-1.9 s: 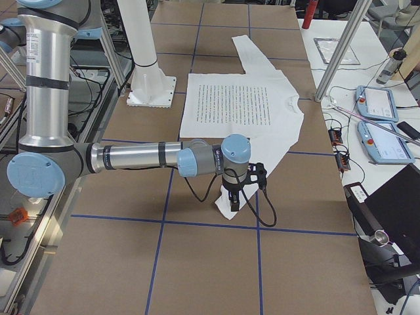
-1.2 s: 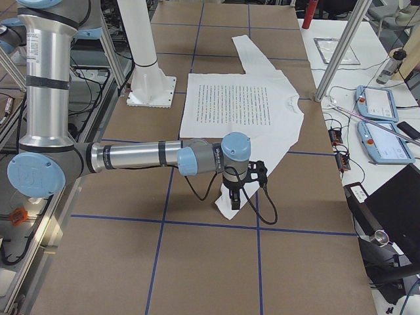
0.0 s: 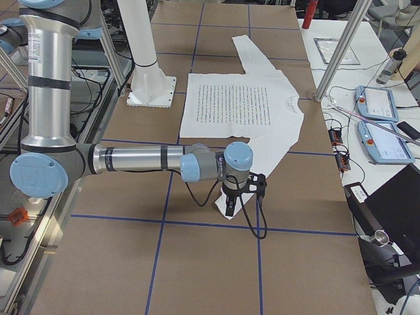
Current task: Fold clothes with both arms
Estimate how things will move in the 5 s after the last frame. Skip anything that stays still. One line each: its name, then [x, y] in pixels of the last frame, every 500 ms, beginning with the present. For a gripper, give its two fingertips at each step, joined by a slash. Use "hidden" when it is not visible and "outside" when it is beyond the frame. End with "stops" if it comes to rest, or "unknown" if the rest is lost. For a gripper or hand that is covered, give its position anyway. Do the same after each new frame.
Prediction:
robot's right gripper: [232, 191]/[229, 212] [236, 195]/[230, 215] [234, 201]/[229, 218] [232, 205]/[227, 221] [234, 208]/[229, 221] [231, 215]/[230, 217] [235, 209]/[234, 209] [242, 191]/[242, 191] [260, 149]/[260, 149] [264, 96]/[264, 96] [260, 66]/[260, 66]

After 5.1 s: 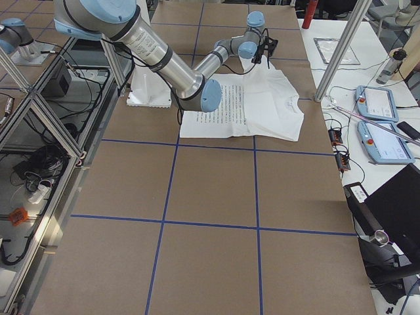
robot's left gripper: outside outside outside outside outside/[240, 2] [245, 12]/[243, 16] [240, 28]/[240, 32] [235, 37]/[235, 41] stops
robot's right gripper: [259, 64]/[259, 64] [252, 61]/[252, 61] [253, 63]/[252, 64] [255, 54]/[250, 63] [252, 75]/[246, 85] [252, 100]/[244, 115] [249, 123]/[243, 140] [247, 129]/[242, 145] stops

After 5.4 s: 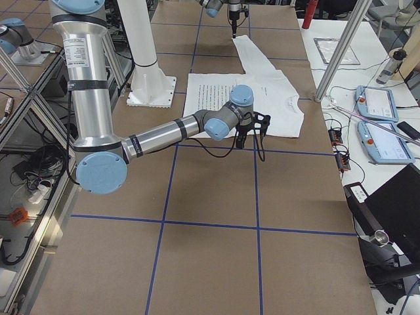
robot's left gripper: [234, 37]/[234, 40] [233, 37]/[234, 40] [234, 38]/[234, 40] [233, 38]/[233, 41] [233, 40]/[233, 42] [233, 40]/[233, 40] [242, 39]/[242, 39] [243, 52]/[244, 52] [244, 77]/[244, 77] [238, 100]/[238, 100] [234, 105]/[235, 105]

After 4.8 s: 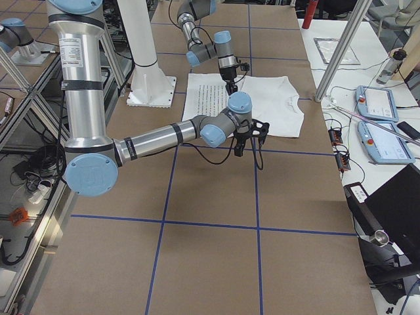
robot's left gripper: [234, 104]/[235, 105] [232, 102]/[236, 103] [227, 82]/[230, 85] [231, 61]/[230, 65] [233, 52]/[232, 56] [233, 51]/[231, 55] [233, 50]/[231, 55] [233, 50]/[231, 54] [232, 49]/[231, 53] [232, 49]/[231, 53] [226, 52]/[227, 56]
robot's right gripper: [247, 137]/[241, 154] [247, 136]/[241, 152] [244, 126]/[237, 142] [229, 111]/[221, 125] [211, 109]/[202, 121] [197, 122]/[187, 131] [190, 127]/[180, 136] [187, 130]/[178, 138] [186, 131]/[177, 139] [183, 133]/[180, 137] [181, 132]/[181, 132]

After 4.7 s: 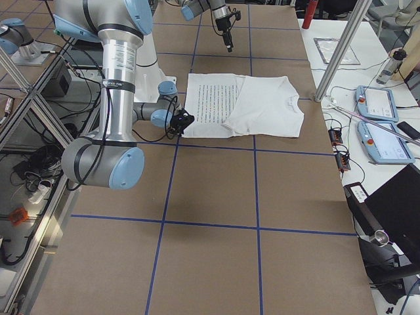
white long-sleeved printed shirt: [241, 106] [241, 106] [241, 106] [241, 106] [241, 106] [241, 106] [241, 105] [241, 105] [239, 104] [235, 101] [231, 99]
robot's left gripper: [232, 49]/[230, 53] [215, 58]/[217, 63] [193, 67]/[196, 73] [190, 70]/[193, 76] [190, 72]/[193, 77] [189, 73]/[191, 77] [189, 75]/[190, 76] [188, 75]/[188, 75] [187, 68]/[187, 68] [185, 60]/[185, 60] [180, 58]/[180, 58]
robot's right gripper: [182, 134]/[181, 134] [181, 131]/[181, 131] [180, 129]/[180, 130] [180, 130]/[179, 130] [179, 130]/[179, 130] [179, 130]/[179, 130] [179, 130]/[179, 130] [179, 130]/[179, 130] [177, 127]/[177, 127] [173, 121]/[173, 122] [169, 118]/[169, 118]

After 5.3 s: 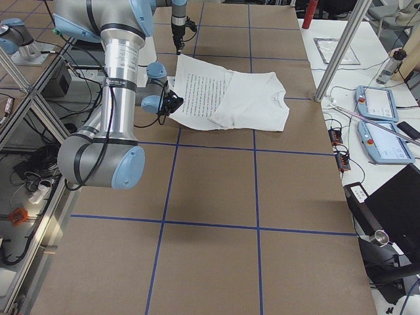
white long-sleeved printed shirt: [229, 98] [236, 99] [242, 100] [247, 101] [250, 100] [253, 100] [256, 100] stops
robot's left gripper: [179, 56]/[179, 57] [190, 51]/[190, 51] [214, 54]/[214, 54] [238, 57]/[238, 57] [254, 57]/[254, 57] [264, 62]/[264, 62] [267, 65]/[267, 65] [268, 65]/[268, 65] [268, 64]/[268, 64] [268, 63]/[269, 64] [269, 57]/[271, 58]
robot's right gripper: [168, 116]/[168, 116] [181, 111]/[181, 111] [209, 108]/[209, 108] [238, 111]/[238, 111] [257, 119]/[256, 119] [268, 121]/[268, 122] [277, 128]/[277, 129] [280, 126]/[280, 126] [281, 127]/[281, 127] [283, 123]/[280, 127] [275, 122]/[269, 130]

